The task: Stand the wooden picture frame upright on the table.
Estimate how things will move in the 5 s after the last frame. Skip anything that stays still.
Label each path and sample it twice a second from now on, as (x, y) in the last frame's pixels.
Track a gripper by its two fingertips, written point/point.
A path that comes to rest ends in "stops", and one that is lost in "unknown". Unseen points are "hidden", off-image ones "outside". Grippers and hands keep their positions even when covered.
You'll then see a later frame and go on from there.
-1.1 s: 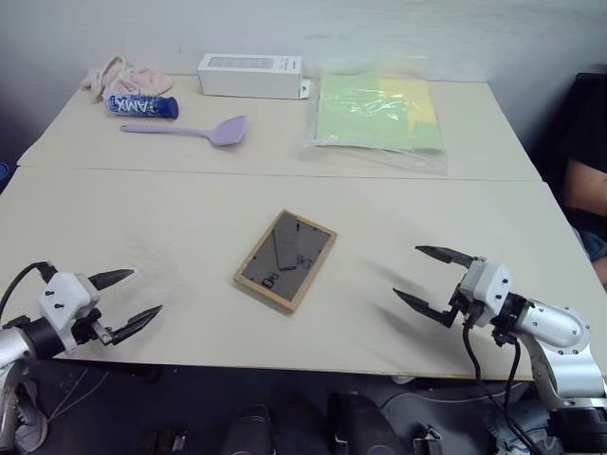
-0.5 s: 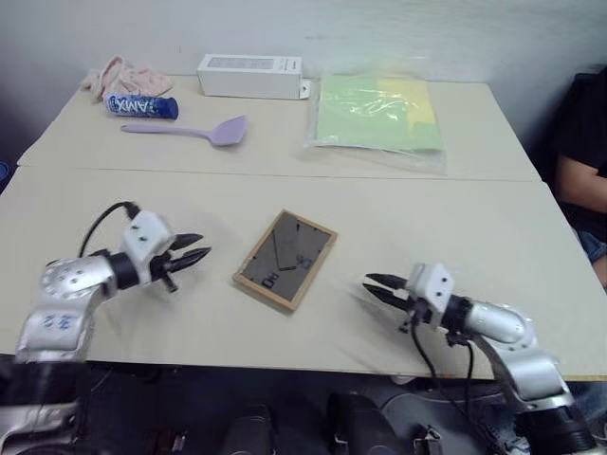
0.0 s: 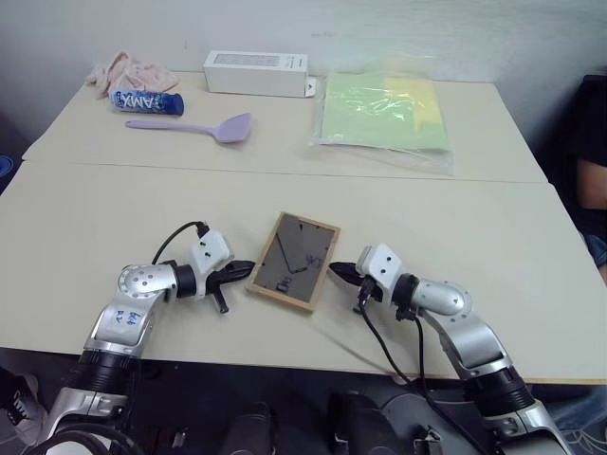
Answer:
wooden picture frame: (294, 261) (302, 265) (302, 264) (303, 263) (303, 262) (307, 252) (310, 243) (304, 246) (295, 257) (300, 266) (316, 242)
left gripper: (255, 264)/(253, 269) (265, 282)/(265, 285) (274, 282)/(276, 283) (285, 283)/(289, 280) (293, 284)/(298, 281) (291, 281)/(296, 276) (290, 277)/(294, 272) (284, 280)/(288, 275) (269, 279)/(274, 274) (274, 283)/(280, 280) (259, 265)/(270, 267)
right gripper: (329, 264)/(329, 267) (336, 259)/(336, 262) (337, 265)/(337, 268) (337, 273)/(337, 276) (338, 279)/(338, 282) (332, 255)/(319, 276) (326, 230)/(300, 269) (329, 230)/(316, 282) (347, 222)/(341, 271) (325, 234)/(324, 258) (335, 232)/(331, 252)

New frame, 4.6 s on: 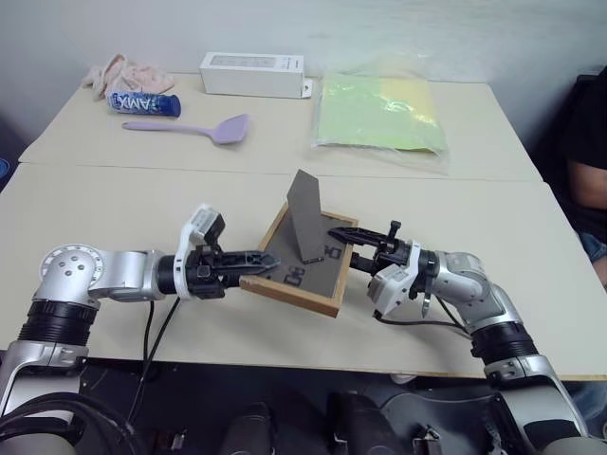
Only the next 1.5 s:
wooden picture frame: (301, 256) (320, 238) (339, 221) (355, 207)
left gripper: (273, 276)/(281, 262) (256, 262)/(268, 268) (239, 249)/(254, 274) (223, 244)/(240, 281)
right gripper: (328, 230)/(327, 253) (336, 233)/(332, 252) (344, 235)/(337, 251) (355, 235)/(339, 254)

